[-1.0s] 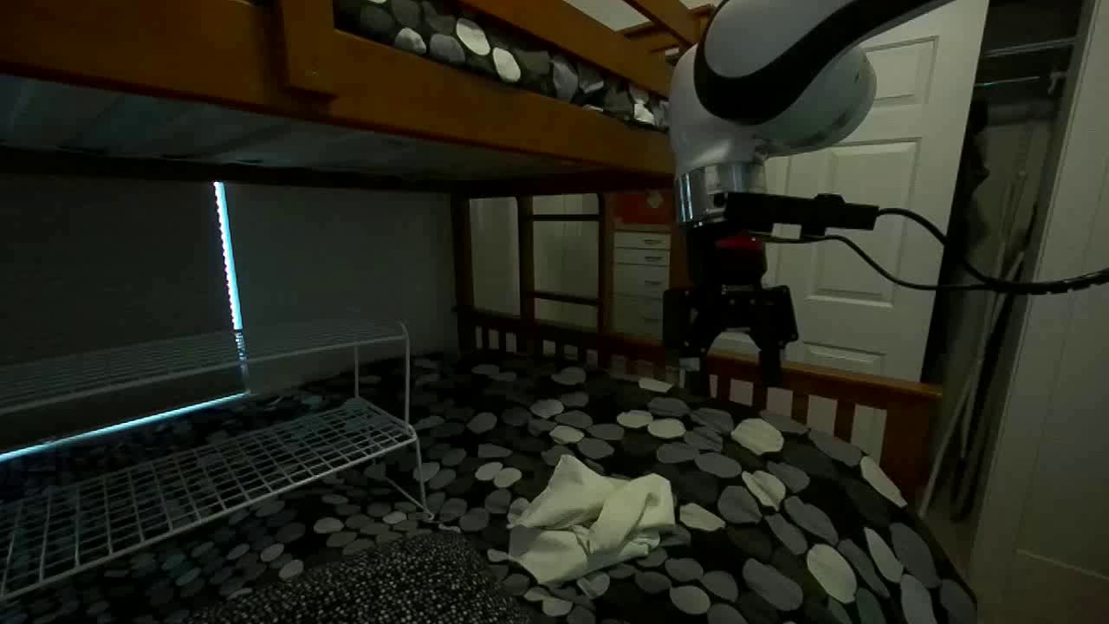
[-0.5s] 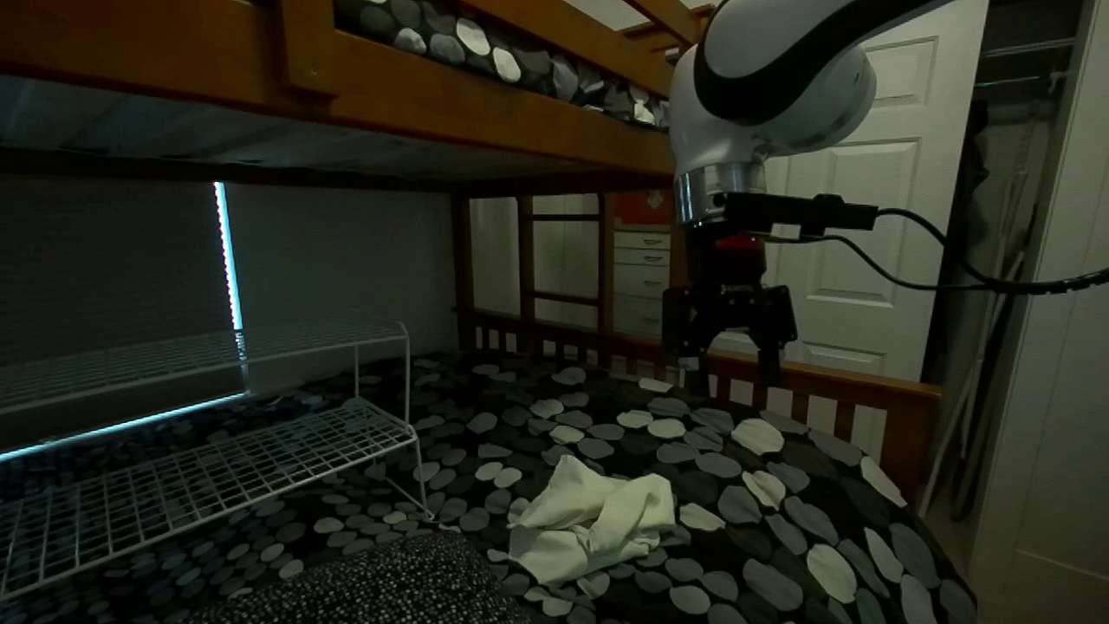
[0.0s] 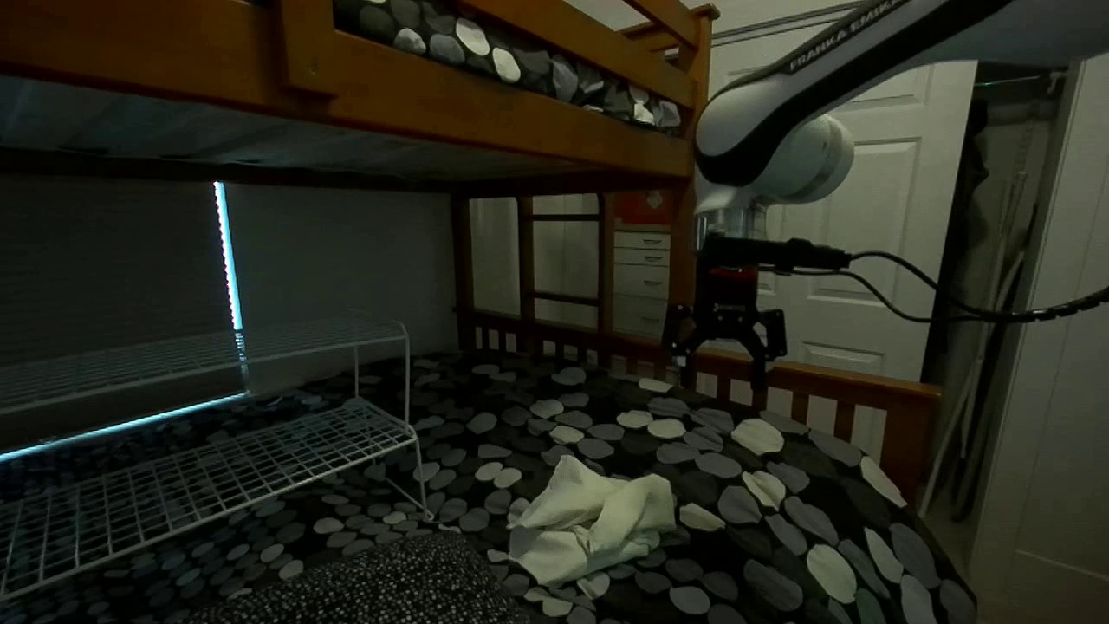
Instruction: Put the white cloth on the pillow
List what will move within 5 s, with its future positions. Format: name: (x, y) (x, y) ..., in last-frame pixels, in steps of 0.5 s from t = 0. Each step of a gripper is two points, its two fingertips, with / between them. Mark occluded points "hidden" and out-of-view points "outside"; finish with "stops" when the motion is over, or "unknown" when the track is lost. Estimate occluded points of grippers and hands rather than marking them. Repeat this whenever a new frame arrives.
white cloth: (589, 522) (589, 522) (589, 522) (589, 522) (589, 522) (585, 524) (579, 526) (574, 519) (562, 480) (516, 448) (444, 449)
gripper: (757, 391)/(691, 389) (718, 430)/(659, 419) (684, 476)/(629, 463) (681, 476)/(627, 464) (670, 491)/(617, 479) (638, 513)/(592, 500) (613, 522)/(596, 516) (606, 501)/(599, 498) (589, 440)/(583, 437) (542, 400)/(535, 397) (473, 388)/(464, 384)

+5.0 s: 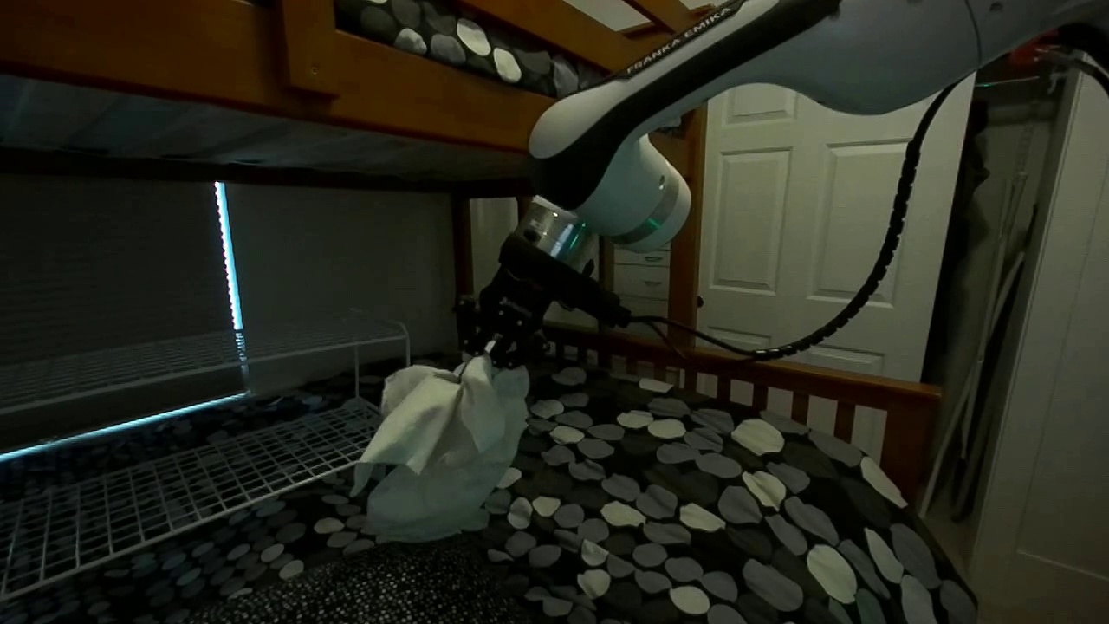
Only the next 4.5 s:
white cloth: (444, 449) (413, 459) (395, 465) (261, 503) (119, 547) (45, 580) hidden hidden hidden hidden
gripper: (473, 388)/(464, 384) (461, 396)/(452, 392) (443, 399)/(433, 396) (296, 422)/(283, 422) (106, 445)/(86, 447) outside outside outside (137, 463)/(15, 505) (303, 356)/(194, 368)

